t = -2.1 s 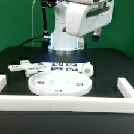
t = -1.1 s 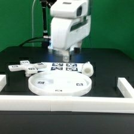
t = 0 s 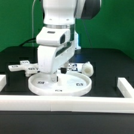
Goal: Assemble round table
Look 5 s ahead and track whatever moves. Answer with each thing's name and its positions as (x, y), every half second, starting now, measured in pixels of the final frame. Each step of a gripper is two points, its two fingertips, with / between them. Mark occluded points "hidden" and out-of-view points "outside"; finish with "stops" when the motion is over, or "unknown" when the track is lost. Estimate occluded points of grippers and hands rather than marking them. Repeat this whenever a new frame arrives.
white round tabletop: (60, 84) (60, 84) (60, 84) (65, 85) (76, 88) (84, 89) (88, 89) stops
gripper: (55, 82)/(62, 74) (56, 84)/(62, 78) (57, 83)/(62, 78) (62, 85)/(67, 79) (74, 88)/(78, 82) (86, 90)/(89, 84) (86, 90)/(89, 84) (81, 81)/(87, 74) (70, 66)/(80, 62) (68, 67)/(82, 63) (71, 65)/(90, 63)

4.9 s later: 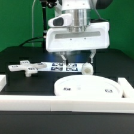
white cylindrical table leg: (88, 69) (88, 69) (88, 69) hidden hidden hidden hidden (90, 53) (91, 52) (92, 43) (90, 46)
gripper: (68, 65)/(87, 63) (79, 66)/(98, 66) (79, 66)/(98, 66) (78, 68)/(97, 68) (78, 68)/(96, 68) (78, 72)/(96, 73) (81, 73)/(92, 73) (83, 61)/(95, 59) (84, 55)/(97, 53) (86, 45)/(99, 41) (84, 47)/(98, 44)

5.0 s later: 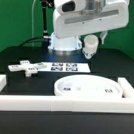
white round tabletop: (88, 89) (88, 89) (88, 89) (88, 89) (88, 89) (87, 89) (82, 89) stops
white cylindrical table leg: (90, 46) (86, 53) (86, 58) (89, 62) (90, 67) (89, 69) (84, 69) stops
gripper: (84, 47)/(98, 44) (80, 49)/(94, 47) (81, 51)/(96, 50) (82, 55)/(96, 54) (84, 61)/(98, 60) (83, 62)/(97, 62) (77, 62)/(92, 63) (73, 59)/(95, 59) (71, 46)/(94, 46) (72, 51)/(95, 50) (78, 51)/(100, 49)

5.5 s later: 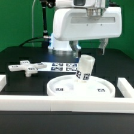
white round tabletop: (81, 89) (81, 89) (81, 89) (81, 89) (81, 89) (86, 89) (88, 89) stops
white cylindrical table leg: (85, 70) (85, 70) (85, 70) (84, 70) (84, 70) (85, 70) (87, 69) (86, 69) (88, 69) (92, 70) (88, 69)
gripper: (79, 57)/(98, 55) (79, 60)/(97, 57) (77, 63)/(95, 60) (77, 64)/(91, 61) (79, 63)/(91, 62) (78, 64)/(93, 63) (79, 63)/(93, 63) (81, 62)/(90, 62) (88, 62)/(91, 63) (94, 61)/(94, 64) (82, 60)/(89, 64)

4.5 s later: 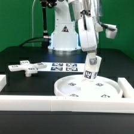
white cylindrical table leg: (92, 70) (88, 69) (89, 69) (88, 70) stops
gripper: (94, 61)/(94, 64) (82, 60)/(89, 64) (79, 61)/(95, 63) (77, 61)/(100, 61) (77, 63)/(99, 60) (79, 65)/(97, 60) (82, 66)/(93, 60) (85, 67)/(88, 60) (87, 67)/(83, 60) (87, 66)/(84, 61) (86, 66)/(84, 61)

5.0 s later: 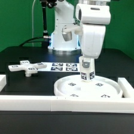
white cylindrical table leg: (87, 70) (88, 70) (90, 70) stops
gripper: (86, 66)/(84, 61) (82, 65)/(89, 61) (83, 64)/(96, 62) (83, 64)/(97, 63) (82, 63)/(95, 65) (85, 63)/(93, 66) (91, 62)/(94, 67) (88, 60)/(98, 66) (85, 61)/(102, 65) (80, 64)/(103, 63) (79, 65)/(101, 62)

